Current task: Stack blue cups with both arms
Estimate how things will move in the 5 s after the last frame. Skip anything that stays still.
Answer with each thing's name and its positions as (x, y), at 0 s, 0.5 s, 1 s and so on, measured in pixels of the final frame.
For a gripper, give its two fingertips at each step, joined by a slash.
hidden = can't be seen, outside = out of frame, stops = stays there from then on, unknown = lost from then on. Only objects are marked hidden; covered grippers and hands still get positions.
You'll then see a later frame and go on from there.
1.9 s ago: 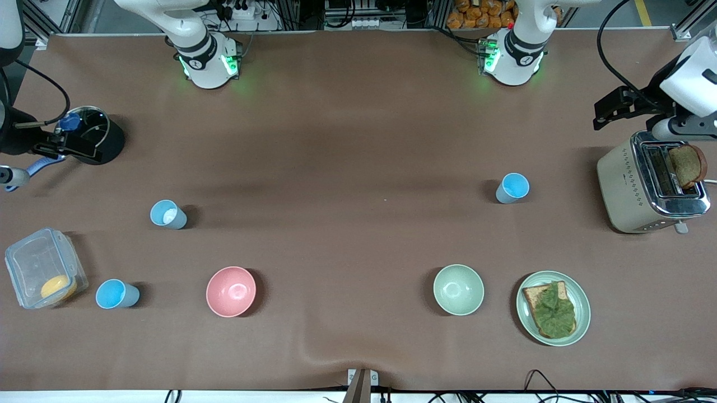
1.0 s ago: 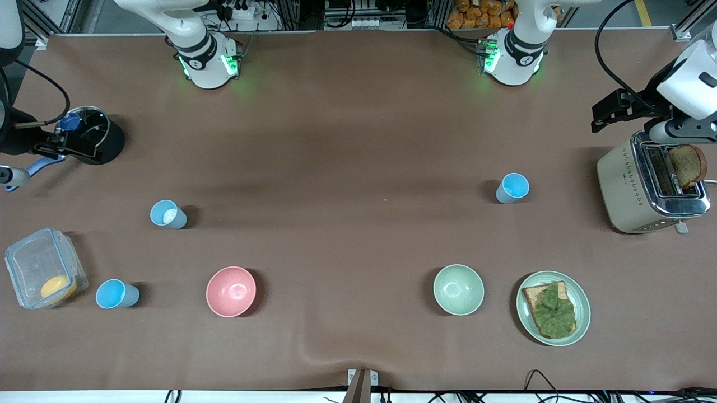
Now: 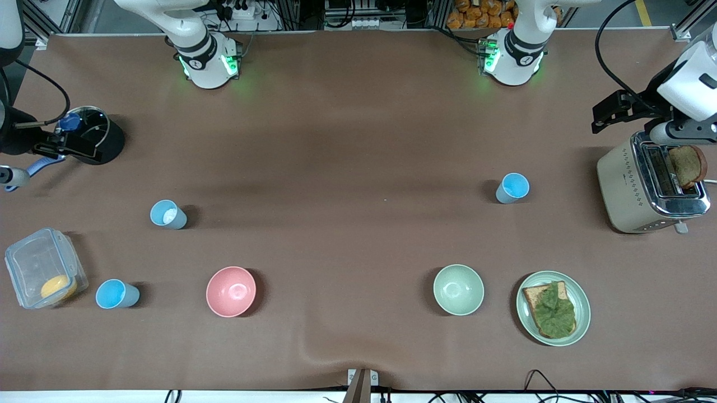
robot's right gripper: (59, 155)/(99, 157) (59, 155)/(99, 157) (59, 155)/(99, 157) (59, 155)/(99, 157) (59, 155)/(99, 157) (59, 155)/(99, 157) (59, 155)/(99, 157) (59, 155)/(99, 157) (66, 157)/(105, 160) (121, 195)/(156, 195) (154, 207)/(185, 207)

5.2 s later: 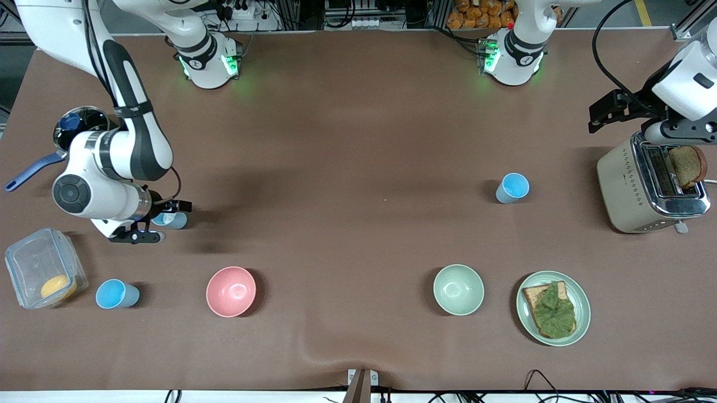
blue cup with white contents: (168, 215) (180, 212) (192, 209) (227, 204) (311, 194) hidden hidden hidden (332, 194) stops
robot's left gripper: (592, 129)/(641, 131) (592, 129)/(641, 131) (592, 129)/(641, 131) (592, 129)/(640, 131) (592, 129)/(640, 131) (592, 129)/(640, 131) (594, 129)/(643, 131) (594, 137)/(642, 138) (578, 168)/(624, 169) (558, 195)/(598, 196) (507, 209)/(538, 209)
robot's right gripper: (157, 208)/(187, 209) (168, 208)/(188, 207) (179, 209)/(179, 209) (230, 201)/(231, 201) (320, 187)/(321, 187) (344, 190)/(345, 191) (334, 193)/(356, 198) (246, 210)/(279, 218) (112, 201)/(148, 206) (62, 155)/(100, 157) (58, 140)/(98, 143)

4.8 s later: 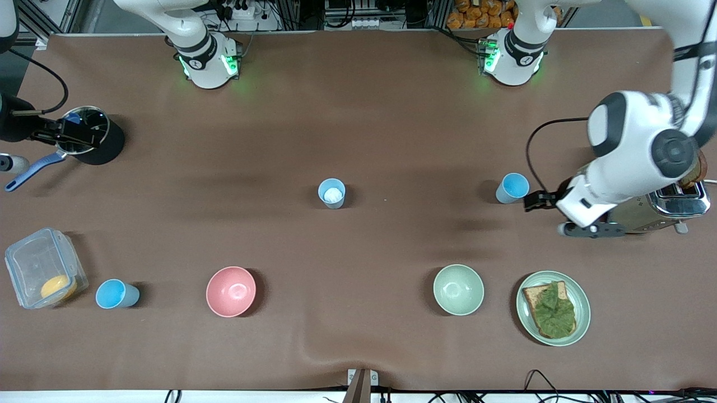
empty blue cup: (512, 188) (512, 188) (512, 188) (512, 188) (515, 196) (464, 188) (388, 171) (354, 179) (337, 183) (332, 187) (333, 189)
robot's left gripper: (526, 209)/(560, 210) (483, 198)/(514, 198) (488, 187)/(517, 186) (493, 186)/(511, 186) (507, 194)/(507, 194) (457, 183)/(458, 183) (373, 159)/(374, 160) (336, 174)/(337, 174) (320, 172)/(321, 172) (317, 178)/(318, 178) (316, 181)/(322, 182)

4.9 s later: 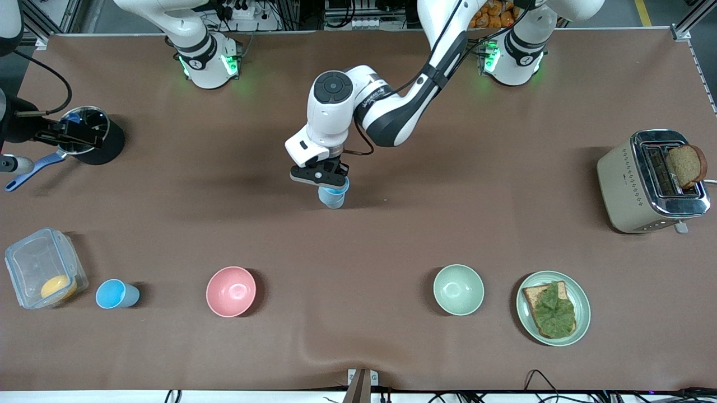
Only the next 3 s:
robot's left gripper: (318, 181)/(320, 181) (307, 179)/(331, 184) (349, 183)/(385, 185) (458, 190)/(498, 186) (571, 164)/(615, 158) (607, 136)/(652, 128) (607, 135)/(651, 127)

